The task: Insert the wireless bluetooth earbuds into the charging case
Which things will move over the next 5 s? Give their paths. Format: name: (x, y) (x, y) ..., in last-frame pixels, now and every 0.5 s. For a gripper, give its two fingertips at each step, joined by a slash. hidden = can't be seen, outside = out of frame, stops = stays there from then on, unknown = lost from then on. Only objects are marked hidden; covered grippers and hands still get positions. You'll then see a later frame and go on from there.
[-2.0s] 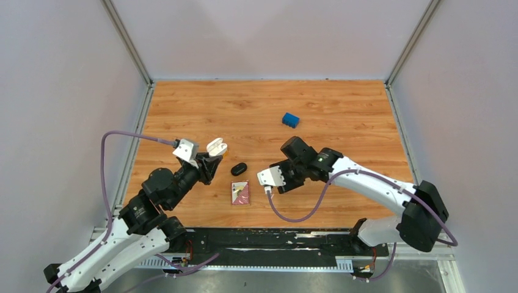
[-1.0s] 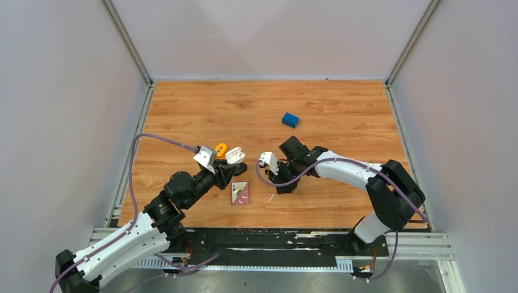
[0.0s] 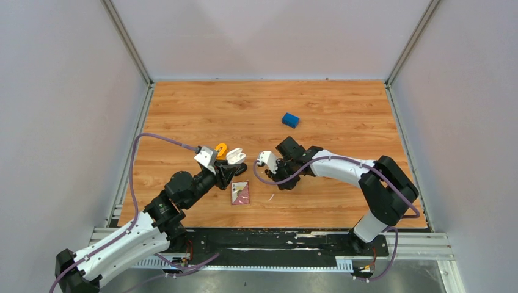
white charging case: (236, 156) (245, 161) (257, 167) (268, 175) (269, 177) stops
robot's left gripper: (235, 161)/(239, 164) (235, 161)/(239, 164) (246, 166)/(250, 169) (266, 179)/(268, 184) (269, 183)/(270, 188) stops
robot's right gripper: (281, 188)/(281, 186) (284, 180)/(284, 179) (302, 152)/(303, 151) (283, 161)/(283, 160) (276, 175)/(276, 174) (270, 175)/(270, 174) (268, 176)/(268, 175) (266, 178)/(266, 177) (264, 179)/(264, 178) (264, 182)/(264, 180) (271, 185)/(270, 177)

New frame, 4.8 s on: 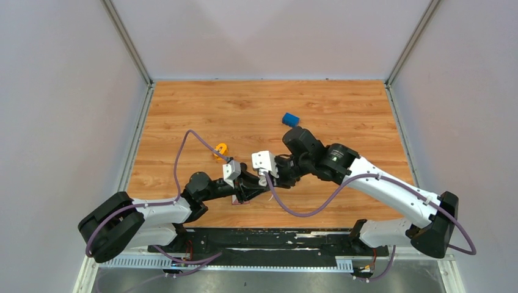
white charging case: (270, 180) (270, 180) (271, 181) (273, 182) (273, 182) (277, 174) (284, 166) (292, 157) (292, 157) (292, 157) hidden
robot's left gripper: (269, 183)/(270, 188) (269, 183)/(270, 188) (270, 185)/(271, 190) (272, 186)/(273, 191) (271, 183)/(273, 187) (270, 165)/(273, 167) (285, 153)/(289, 154) (286, 159)/(292, 159) (266, 160)/(273, 162) (229, 160)/(239, 163) (231, 162)/(242, 166)
robot's right gripper: (267, 186)/(266, 179) (283, 185)/(281, 159) (283, 195)/(278, 170) (278, 203)/(272, 179) (279, 198)/(274, 173) (286, 159)/(296, 137) (303, 136)/(323, 118) (303, 135)/(323, 118) (302, 137)/(321, 120) (290, 153)/(298, 138) (282, 172)/(286, 156)

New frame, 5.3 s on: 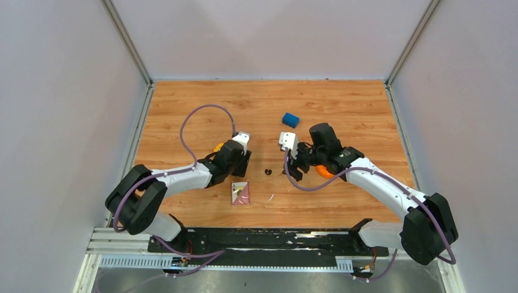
black charging case: hidden (239, 168) (239, 168) (250, 170) (250, 170) (250, 170) hidden hidden hidden hidden hidden
robot's left gripper: (235, 163)/(245, 167) (222, 155)/(234, 158) (220, 162)/(229, 166) (236, 170)/(244, 174) (227, 160)/(237, 163) (205, 154)/(218, 153) (200, 156)/(214, 154) (203, 155)/(217, 154) (230, 156)/(242, 158) (263, 165)/(267, 170) (271, 168)/(272, 171)
robot's right gripper: (283, 172)/(286, 156) (283, 171)/(286, 156) (283, 171)/(286, 156) (283, 171)/(286, 156) (278, 175)/(282, 159) (253, 173)/(256, 157) (246, 173)/(251, 159) (250, 172)/(253, 164) (269, 170)/(270, 160) (277, 173)/(277, 163) (274, 174)/(274, 163)

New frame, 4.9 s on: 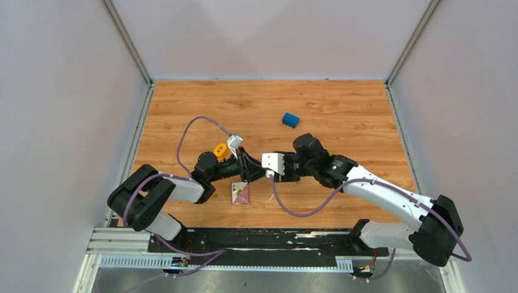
black charging case: hidden hidden (275, 172) (276, 178) (275, 180) (274, 179) (274, 179) (274, 179) (275, 180) stops
robot's left gripper: (269, 168)/(272, 171) (271, 169)/(272, 171) (271, 173)/(272, 176) (273, 178)/(274, 183) (273, 180)/(274, 185) (274, 179)/(276, 186) (275, 180)/(276, 185) (276, 180)/(277, 186) (277, 180)/(278, 186) (278, 183)/(278, 187) (280, 187)/(281, 192)
robot's right gripper: (275, 174)/(275, 163) (274, 175)/(274, 164) (279, 174)/(278, 158) (280, 182)/(278, 171) (280, 185)/(279, 179) (279, 183)/(279, 177) (279, 183)/(278, 177) (279, 183)/(279, 177) (279, 183)/(278, 178) (279, 187)/(277, 177) (280, 182)/(279, 173)

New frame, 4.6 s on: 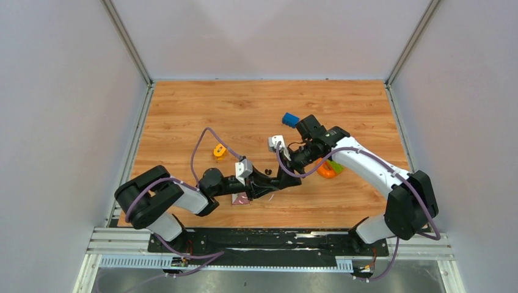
robot's right gripper: (279, 187)/(277, 178) (281, 182)/(279, 173) (283, 182)/(280, 171) (284, 185)/(282, 179) (284, 186)/(282, 181) (285, 184)/(284, 179) (285, 184)/(284, 179) (285, 184)/(284, 179) (285, 184)/(284, 178) (284, 182)/(283, 175) (285, 176)/(284, 169)

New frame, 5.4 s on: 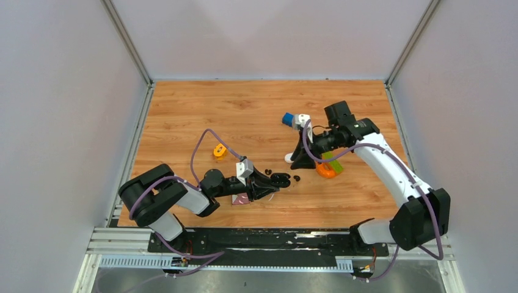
robot's right gripper: (291, 167)/(291, 160) (300, 158)/(301, 156) (303, 164)/(304, 162) (300, 169)/(302, 167) (299, 172)/(301, 169) (298, 175)/(300, 173) (298, 176)/(300, 173) (296, 177)/(297, 175) stops

